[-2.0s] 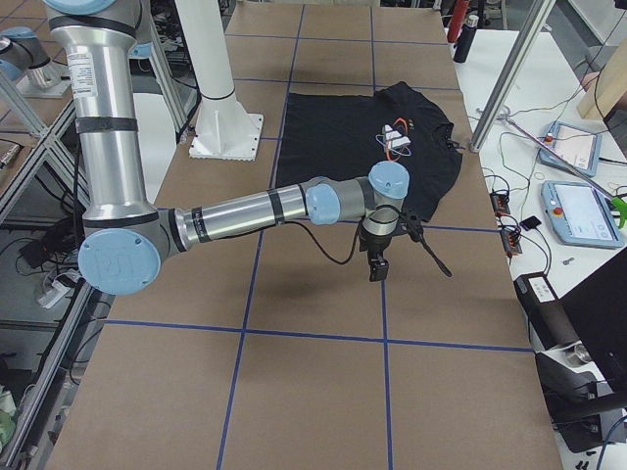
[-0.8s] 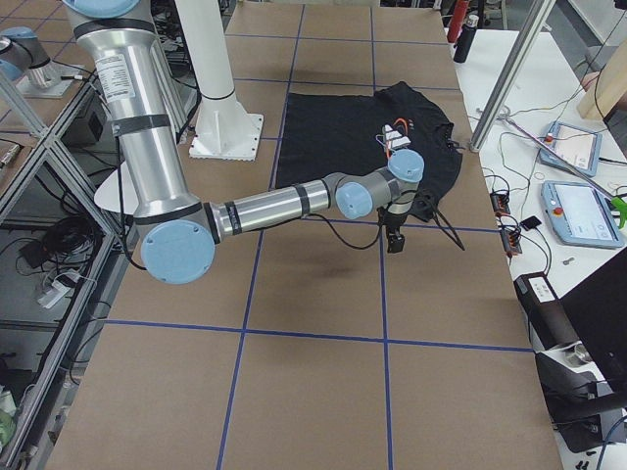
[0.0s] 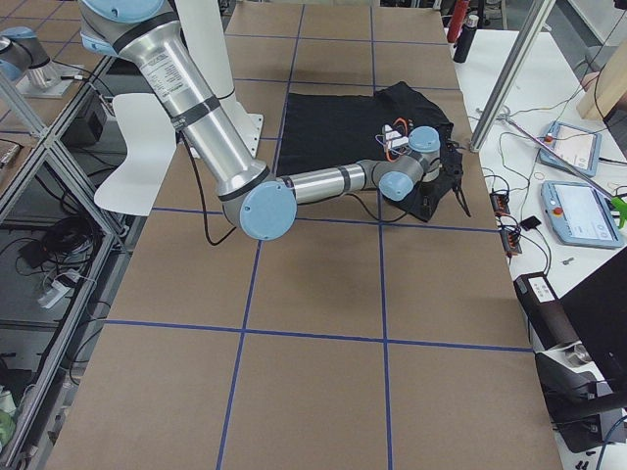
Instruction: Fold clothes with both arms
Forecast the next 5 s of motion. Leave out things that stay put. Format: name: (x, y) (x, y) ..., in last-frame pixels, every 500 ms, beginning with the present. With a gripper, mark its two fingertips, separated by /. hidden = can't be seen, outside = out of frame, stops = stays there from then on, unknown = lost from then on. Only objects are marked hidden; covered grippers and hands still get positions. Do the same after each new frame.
robot's left gripper: outside outside outside outside outside outside outside outside outside (379, 3)/(373, 7) (397, 36)/(392, 43)
robot's right gripper: (428, 195)/(426, 216) (427, 207)/(425, 224) (427, 211)/(426, 225) (428, 214)/(426, 226) (428, 219)/(428, 220) (430, 205)/(430, 205) (425, 170)/(425, 170) (419, 151)/(419, 151) (415, 148)/(415, 148) (410, 137)/(408, 147) (383, 130)/(378, 151)

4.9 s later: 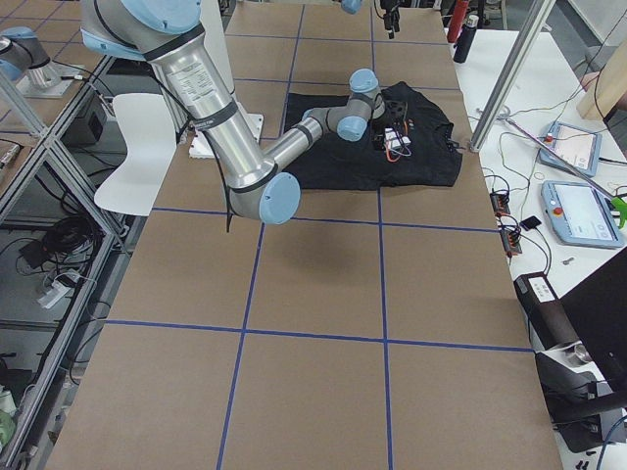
robot's left gripper: (395, 33)/(390, 39) (403, 58)/(398, 63) (401, 72)/(398, 77) (401, 79)/(399, 83) (399, 81)/(398, 84) (401, 80)/(399, 83) (402, 81)/(401, 83) (404, 81)/(404, 81) (408, 74)/(408, 74) (410, 84)/(410, 84) (415, 95)/(415, 95)
robot's right gripper: (386, 130)/(382, 150) (369, 136)/(364, 157) (366, 137)/(361, 158) (366, 137)/(361, 158) (366, 138)/(361, 159) (366, 139)/(362, 160) stops

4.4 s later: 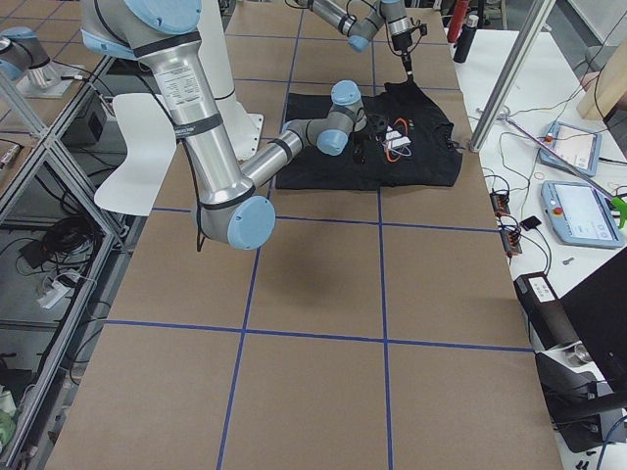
robot's left gripper: (410, 80)/(410, 80) (414, 93)/(414, 93) (415, 100)/(416, 101) (415, 101)/(417, 103) (402, 91)/(404, 93) (382, 79)/(383, 79) (375, 70)/(376, 70) stops
robot's right gripper: (367, 141)/(362, 162) (368, 142)/(363, 163) (368, 144)/(364, 165) (367, 144)/(362, 165) (356, 146)/(347, 166) (320, 162)/(307, 181) (294, 173)/(280, 190) (286, 178)/(274, 193) (282, 182)/(274, 191) (278, 186)/(278, 186) (278, 183)/(277, 184)

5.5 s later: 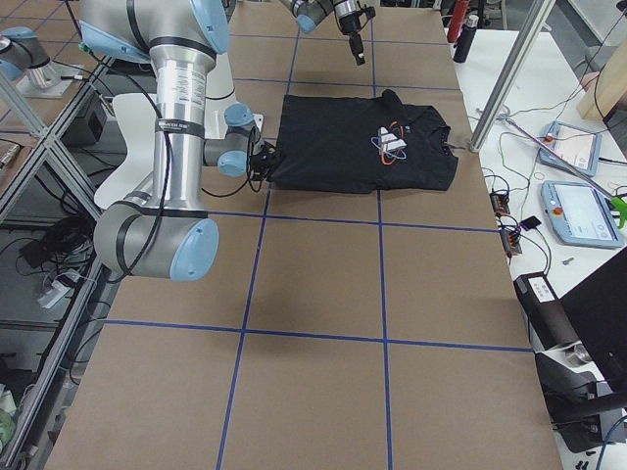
robot's left gripper: (357, 66)/(359, 65) (319, 74)/(323, 74) (300, 85)/(305, 89) (289, 92)/(292, 95) (285, 94)/(288, 97) (284, 94)/(286, 98) (284, 95)/(286, 98) (284, 96)/(285, 98) (283, 92)/(283, 92) (275, 80)/(275, 80) (276, 62)/(277, 62)
robot's right gripper: (269, 180)/(268, 180) (261, 175)/(261, 175) (260, 175)/(260, 176) (260, 175)/(260, 176) (260, 175)/(260, 176) (260, 175)/(260, 176) (261, 176)/(260, 176) (261, 176)/(261, 176) (262, 177)/(261, 177) (259, 176)/(258, 176) (263, 166)/(263, 167)

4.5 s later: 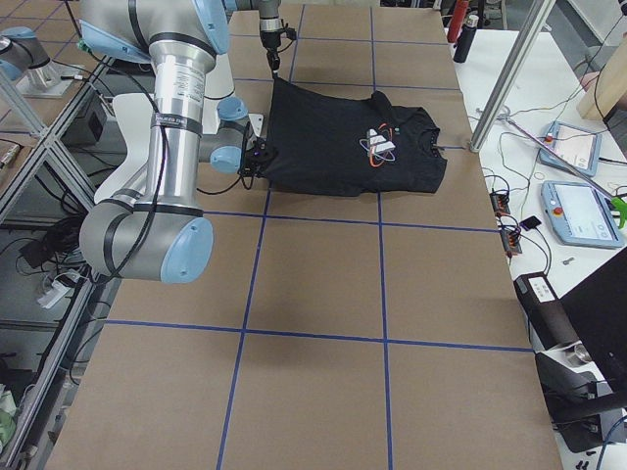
black printed T-shirt: (356, 144) (361, 143) (366, 143) (372, 142) (378, 141) (385, 140) (388, 141) stops
robot's left gripper: (274, 80)/(274, 80) (277, 61)/(277, 61) (302, 51)/(302, 51) (339, 54)/(339, 54) (365, 54)/(365, 54) (381, 57)/(381, 57) (393, 67)/(393, 67) (401, 72)/(401, 72) (407, 78)/(407, 78) stops
robot's right gripper: (258, 176)/(258, 176) (264, 166)/(263, 167) (302, 158)/(302, 158) (346, 156)/(346, 157) (381, 167)/(381, 168) (398, 168)/(398, 168) (414, 171)/(414, 172) (420, 175)/(420, 175) (421, 177)/(420, 178) (424, 170)/(417, 180) (394, 165)/(384, 180)

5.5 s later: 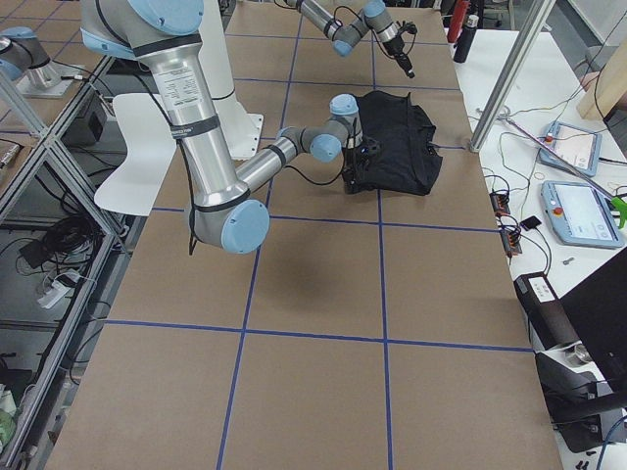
black printed T-shirt: (391, 145) (391, 145) (387, 145) (382, 146) (369, 146) (353, 147) (337, 149) (329, 150) stops
robot's left gripper: (408, 75)/(411, 77) (408, 74)/(411, 76) (408, 74)/(411, 76) (408, 74)/(411, 76) (408, 71)/(411, 73) (403, 70)/(406, 70) (391, 68)/(395, 68) (374, 78)/(379, 80) (359, 91)/(363, 95) (353, 95)/(358, 99) (350, 96)/(355, 101)
robot's right gripper: (365, 171)/(354, 186) (357, 176)/(347, 189) (354, 182)/(350, 188) (348, 179)/(348, 179) (309, 154)/(309, 154) (257, 137)/(256, 138) (260, 134)/(247, 145) (304, 120)/(287, 135) (324, 126)/(307, 141) (329, 131)/(312, 146) (331, 131)/(314, 147)

